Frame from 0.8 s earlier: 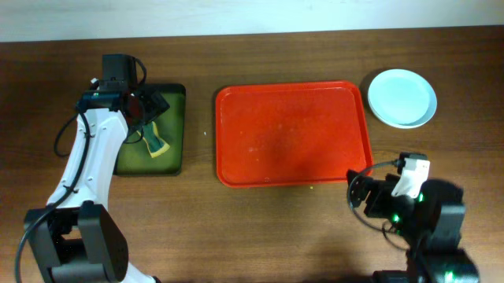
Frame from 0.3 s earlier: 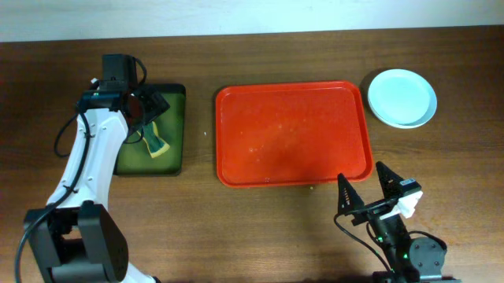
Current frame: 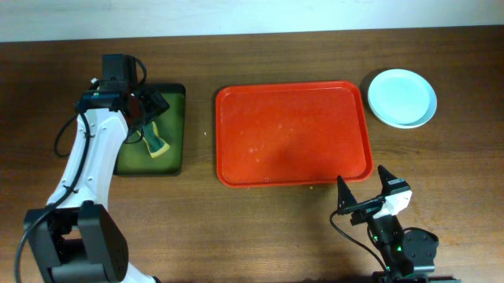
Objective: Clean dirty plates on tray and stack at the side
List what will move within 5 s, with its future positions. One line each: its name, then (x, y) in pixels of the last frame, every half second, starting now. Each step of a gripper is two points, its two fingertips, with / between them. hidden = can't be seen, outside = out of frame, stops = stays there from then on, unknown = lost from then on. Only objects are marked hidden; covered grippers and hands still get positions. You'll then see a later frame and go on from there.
robot's left gripper: (125, 131)/(155, 106) (125, 131)/(155, 106) (125, 131)/(155, 106) (103, 141)/(137, 113) (109, 175)/(153, 169) (123, 177)/(166, 174) (123, 183)/(165, 178) stops
robot's right gripper: (338, 176)/(378, 165) (352, 170)/(395, 166) stops

